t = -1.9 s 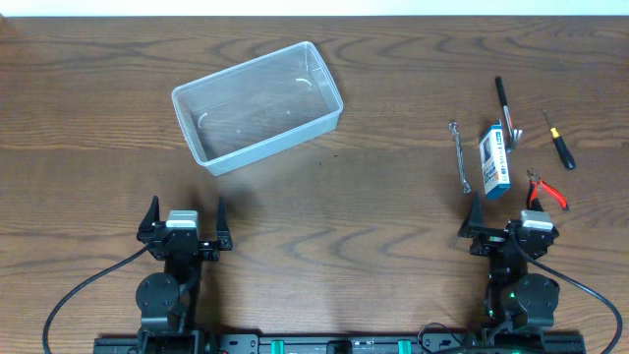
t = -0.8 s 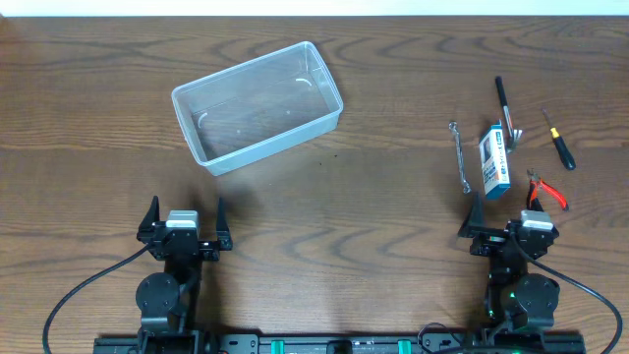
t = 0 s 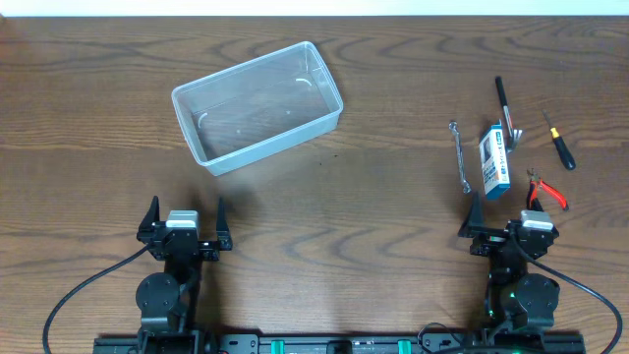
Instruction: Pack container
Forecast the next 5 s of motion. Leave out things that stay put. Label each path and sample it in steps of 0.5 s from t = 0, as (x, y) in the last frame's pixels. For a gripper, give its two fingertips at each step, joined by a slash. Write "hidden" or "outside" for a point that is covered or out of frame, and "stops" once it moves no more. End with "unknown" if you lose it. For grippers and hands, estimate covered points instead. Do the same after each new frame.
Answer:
clear plastic container: (258, 107) (258, 107) (258, 107) (258, 107) (258, 107) (258, 107) (258, 107) (258, 107) (260, 111) (274, 119) (307, 117)
robot's right gripper: (476, 193)/(530, 199) (478, 188)/(534, 194) (497, 119)/(561, 122) (445, 23)/(499, 20) (351, 49)/(370, 41) (319, 88)/(343, 76) (334, 87)/(355, 78) (334, 102)/(350, 95) (335, 110)/(349, 104) (351, 117)/(352, 116) (390, 119)/(390, 119)

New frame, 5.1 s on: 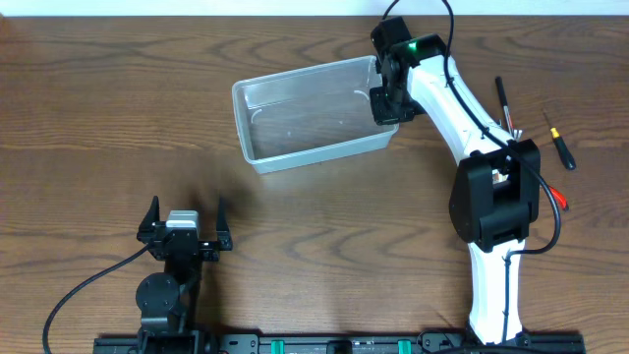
clear plastic container: (316, 114) (325, 117) (348, 119) stops
robot's left gripper: (176, 194)/(229, 200) (176, 194)/(229, 200) (176, 194)/(229, 200) (176, 194)/(229, 200) (176, 194)/(229, 200) (176, 194)/(229, 200) (176, 194)/(229, 200) (182, 192)/(234, 201) (165, 159)/(223, 168) (155, 84)/(215, 88) (224, 115)/(227, 114)
robot's right gripper: (393, 120)/(393, 120) (403, 127)/(405, 127) (423, 132)/(426, 132) (419, 133)/(437, 131) (405, 110)/(433, 107) (423, 50)/(461, 47) (423, 69)/(477, 62) (432, 94)/(478, 88) (456, 76)/(508, 76) (497, 67)/(561, 74) (512, 76)/(574, 83)

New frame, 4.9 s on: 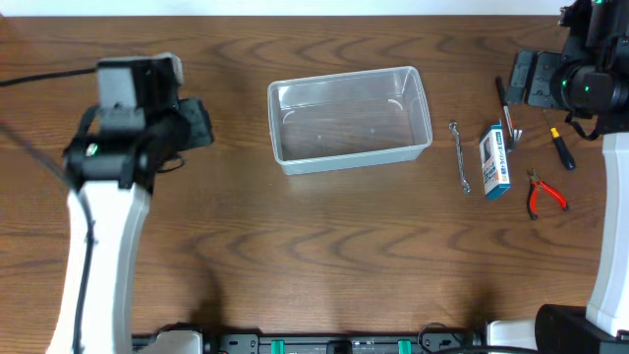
robot's left gripper: (210, 110)/(215, 109) (275, 148)/(276, 147) (294, 160)/(294, 160) (295, 167)/(295, 167) (290, 166)/(291, 165) (296, 170)/(297, 169) (298, 160)/(298, 160) (274, 170)/(276, 168) (159, 141)/(201, 116) (147, 141)/(192, 117) (147, 141)/(192, 117)
robot's right gripper: (512, 76)/(574, 83) (511, 77)/(574, 85) (505, 83)/(567, 90) (501, 86)/(561, 93) (501, 86)/(561, 93) (500, 87)/(560, 94) (500, 88)/(560, 95) (499, 88)/(561, 94) (513, 94)/(561, 96) (496, 147)/(531, 144) (500, 150)/(532, 150)

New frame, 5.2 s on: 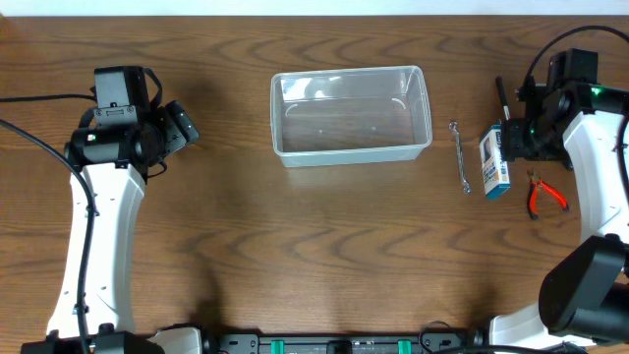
blue and white box: (494, 160) (494, 160) (494, 160) (494, 160) (494, 160) (497, 145) (474, 101) (390, 63) (318, 118) (312, 122) (312, 122)
robot's right gripper: (502, 150)/(534, 150) (488, 160)/(518, 161) (482, 164)/(509, 165) (478, 166)/(506, 166) (481, 172)/(497, 172) (486, 171)/(495, 171) (486, 87)/(494, 86) (381, 72)/(390, 62) (359, 106)/(364, 91) (341, 113)/(359, 84) (321, 123)/(330, 110)

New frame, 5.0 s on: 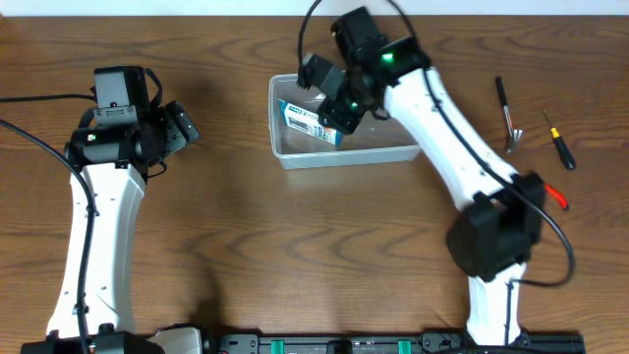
robot's right gripper: (321, 126)/(329, 113) (319, 135)/(327, 123) (323, 128)/(334, 114) (337, 117)/(351, 103) (342, 116)/(362, 99) (468, 69)/(501, 63) (506, 113)/(539, 114) (501, 123)/(530, 124) (494, 134)/(524, 135) (495, 149)/(524, 151) (501, 148)/(514, 148)

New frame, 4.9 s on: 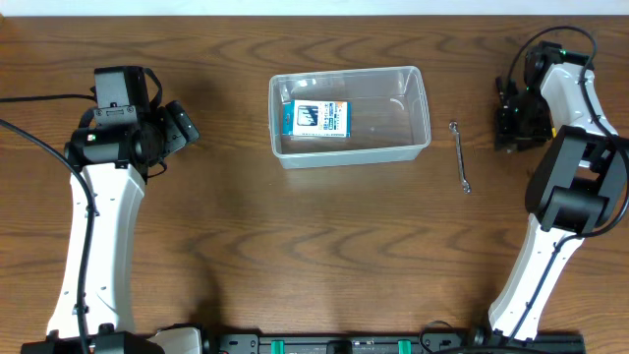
small black-handled hammer: (508, 115) (508, 115) (508, 114) (515, 73) (476, 31) (361, 62) (347, 105) (338, 136) (334, 145) stops
robot's right gripper: (498, 148)/(516, 149) (506, 148)/(509, 148) (503, 147)/(506, 147) (509, 106)/(512, 106) (463, 69)/(466, 68) (383, 96)/(385, 94) (373, 131)/(374, 129) (378, 154)/(381, 148) (373, 155)/(382, 136) (406, 110)/(429, 95) (485, 98)/(513, 96)

